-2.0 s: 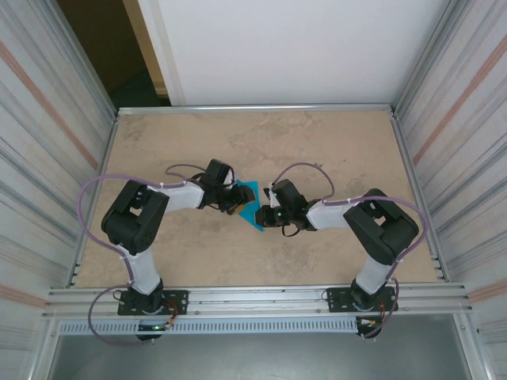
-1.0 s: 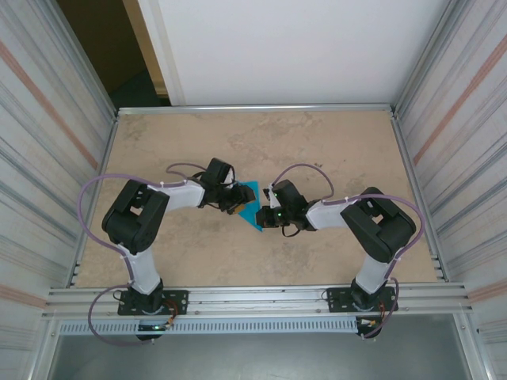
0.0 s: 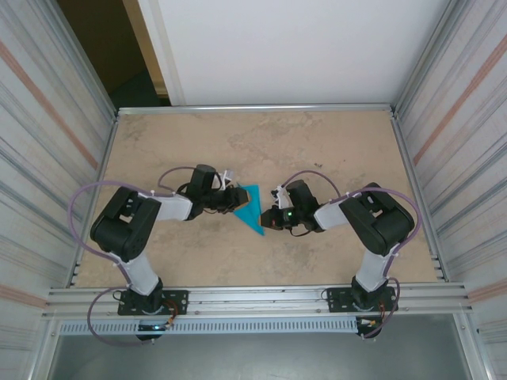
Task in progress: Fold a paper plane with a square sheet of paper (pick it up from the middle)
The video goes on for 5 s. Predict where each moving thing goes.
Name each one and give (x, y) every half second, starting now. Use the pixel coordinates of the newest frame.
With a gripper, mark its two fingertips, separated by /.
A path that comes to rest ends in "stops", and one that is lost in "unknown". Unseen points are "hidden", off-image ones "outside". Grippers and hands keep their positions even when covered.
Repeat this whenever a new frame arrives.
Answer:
robot's right gripper: (258, 222)/(258, 222) (259, 222)/(259, 222) (258, 222)/(260, 222) (261, 222)/(265, 223) (268, 217)/(272, 219) (257, 218)/(262, 219) (258, 216)/(266, 216) stops

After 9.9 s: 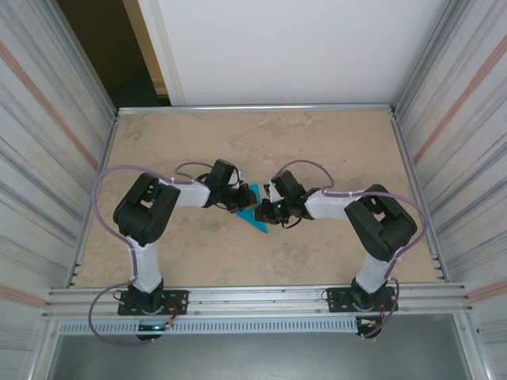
robot's right gripper: (255, 218)/(257, 218) (255, 221)/(257, 221) (255, 223)/(257, 223) (258, 226)/(260, 227) (257, 229)/(259, 229) (259, 232)/(262, 232) (260, 224)/(263, 224) (257, 218)/(258, 218) (259, 222)/(259, 222) stops

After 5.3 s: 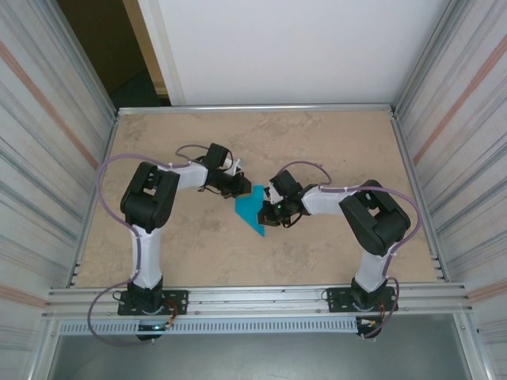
folded blue paper: (250, 207) (250, 207) (250, 207) (250, 207) (250, 207) (250, 207) (250, 207) (250, 207) (247, 202) (242, 173) (240, 165)
robot's left gripper: (250, 193)/(252, 192) (240, 168)/(241, 168) (253, 195)/(255, 195) (250, 201)/(251, 201) (249, 201)/(250, 201) (249, 201)/(250, 200) (241, 184)/(251, 180) (218, 194)/(230, 185) (213, 186)/(224, 176) (223, 172)/(231, 167) (240, 173)/(244, 171)
robot's right gripper: (260, 224)/(260, 224) (260, 223)/(260, 223) (259, 223)/(259, 223) (258, 217)/(258, 217) (256, 219)/(257, 219) (266, 241)/(267, 241) (268, 201)/(277, 205) (253, 197)/(260, 197) (253, 195)/(253, 195) (250, 165)/(250, 165) (250, 161)/(250, 161)

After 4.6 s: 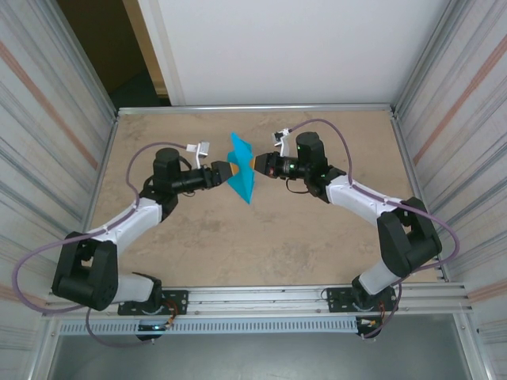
folded blue paper: (241, 167) (239, 165) (248, 160) (241, 163) (212, 169) (231, 168) (237, 174) (241, 180) (240, 183) (242, 183) (248, 191)
robot's left gripper: (230, 173)/(237, 170) (241, 172)/(244, 171) (244, 169)/(244, 169) (239, 169)/(241, 169) (224, 177)/(226, 178) (232, 185)/(234, 187) (237, 187)/(242, 192) (257, 201)/(269, 206) (221, 184)/(235, 180) (224, 187)/(236, 182) (235, 198)/(241, 195)
robot's right gripper: (250, 163)/(250, 163) (250, 160)/(250, 160) (252, 158)/(253, 159) (277, 157)/(289, 163) (312, 176)/(326, 185) (319, 182)/(333, 191) (318, 183)/(332, 192) (314, 182)/(330, 193) (310, 182)/(327, 194) (305, 185)/(322, 197) (282, 196)/(297, 208)

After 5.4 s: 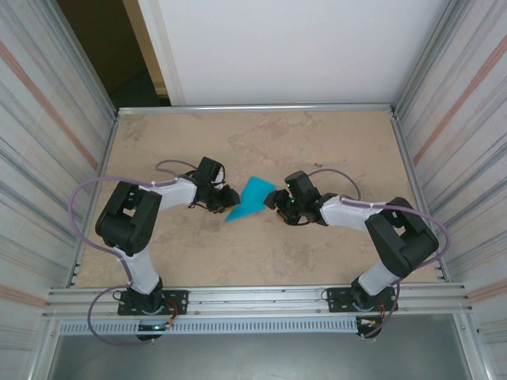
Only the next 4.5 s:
folded blue paper: (253, 197) (253, 197) (253, 197) (253, 197) (260, 193) (274, 192) (284, 193) (286, 196) (286, 198) (286, 200)
robot's left gripper: (235, 207)/(239, 204) (235, 207)/(239, 204) (236, 207)/(240, 205) (236, 208)/(240, 205) (233, 202)/(241, 198) (253, 202)/(264, 206) (268, 201)/(277, 215) (273, 205)/(278, 216) (275, 206)/(279, 214) (273, 212)/(276, 217)
robot's right gripper: (266, 203)/(276, 213) (258, 204)/(263, 210) (253, 202)/(257, 207) (255, 204)/(257, 206) (262, 201)/(262, 201) (282, 198)/(282, 198) (291, 198)/(291, 198) (289, 202)/(289, 202) (287, 204)/(287, 205) (290, 192)/(297, 205)

